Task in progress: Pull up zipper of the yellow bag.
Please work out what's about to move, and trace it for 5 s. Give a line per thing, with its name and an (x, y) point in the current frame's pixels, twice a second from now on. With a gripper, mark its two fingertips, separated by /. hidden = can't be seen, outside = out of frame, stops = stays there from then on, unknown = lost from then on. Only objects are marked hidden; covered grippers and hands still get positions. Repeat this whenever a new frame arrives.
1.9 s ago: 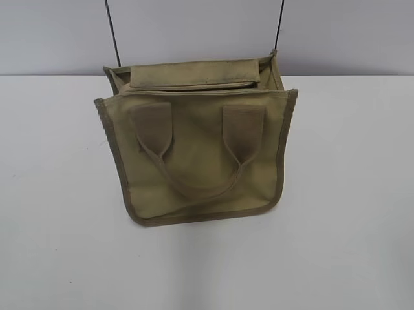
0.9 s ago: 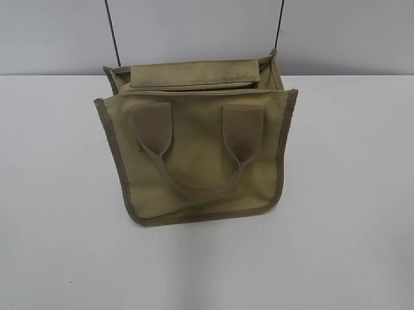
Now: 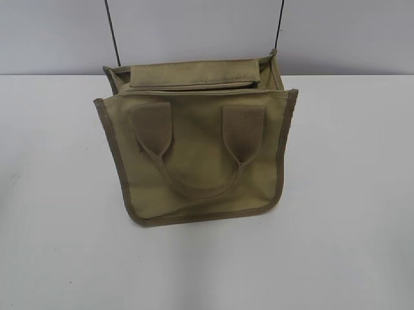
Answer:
robot's left gripper: outside outside/(23, 81) (94, 152)/(111, 161) (124, 140)/(135, 149) (134, 131)/(142, 136) (147, 134)/(149, 135) (131, 127)/(131, 127) (110, 86)/(110, 86) (93, 81)/(93, 81) (90, 72)/(90, 72) (92, 69)/(92, 69)
robot's right gripper: outside outside outside outside outside outside outside outside outside outside (277, 40)/(312, 36)

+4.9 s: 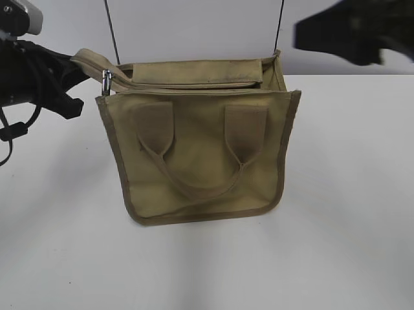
yellow canvas bag: (197, 136) (197, 136) (197, 136) (193, 135) (191, 134) (189, 134) (195, 135) (199, 136) stops
robot's left gripper: (91, 68)/(91, 68) (93, 67)/(93, 67) (93, 64)/(93, 64) (95, 60)/(95, 60) (91, 52)/(91, 52) (91, 53)/(91, 53) (91, 52)/(91, 52) (91, 53)/(91, 53) (91, 57)/(91, 57) (84, 61)/(84, 61) (83, 62)/(83, 62)
robot's right gripper: (321, 42)/(356, 36) (104, 46)/(146, 52) (83, 82)/(118, 90) (79, 82)/(105, 90) (79, 87)/(100, 95) (89, 97)/(94, 98) (113, 85)/(118, 87) (140, 87)/(144, 88) (156, 86)/(160, 88) (167, 90)/(171, 92) (196, 98)/(200, 98)

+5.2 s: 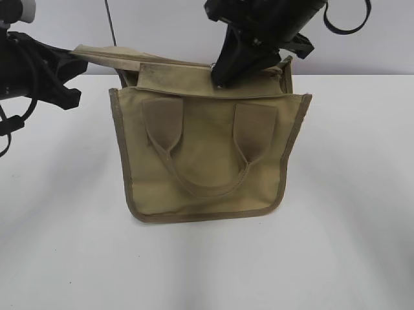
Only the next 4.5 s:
robot's left gripper: (82, 62)/(82, 62) (81, 59)/(81, 59) (78, 56)/(78, 56) (40, 98)/(75, 109) (20, 192)/(56, 201) outside outside outside outside outside
robot's right gripper: (220, 83)/(224, 84) (270, 72)/(274, 73) (281, 69)/(285, 70) (290, 47)/(323, 53) outside outside outside outside outside outside

